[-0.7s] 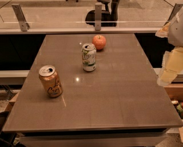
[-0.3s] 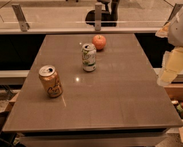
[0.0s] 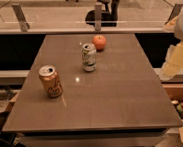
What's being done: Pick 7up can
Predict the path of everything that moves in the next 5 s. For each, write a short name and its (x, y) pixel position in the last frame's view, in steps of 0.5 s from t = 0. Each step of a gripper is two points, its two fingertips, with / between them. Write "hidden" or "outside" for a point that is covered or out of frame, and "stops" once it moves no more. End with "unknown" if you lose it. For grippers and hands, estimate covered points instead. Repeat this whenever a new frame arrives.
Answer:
robot gripper: (162, 78)/(164, 29) (158, 70)/(175, 26) (145, 73)/(169, 35) (130, 76)/(157, 43) (119, 70)/(147, 40) (108, 69)/(133, 38) (100, 69)/(123, 39) (93, 69)/(114, 38) (88, 68)/(106, 38) (84, 67)/(100, 37) (83, 63)/(96, 39)

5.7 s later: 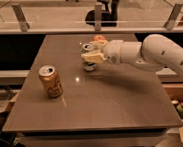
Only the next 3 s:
white and green 7up can: (89, 57) (89, 57) (88, 57) (87, 52) (87, 46) (87, 40) (87, 33)
robot gripper: (83, 56)/(90, 44) (82, 56)/(89, 43) (81, 55)/(89, 43) (81, 51)/(88, 38) (80, 43)/(88, 31) (80, 37)/(88, 24) (79, 30)/(88, 16)

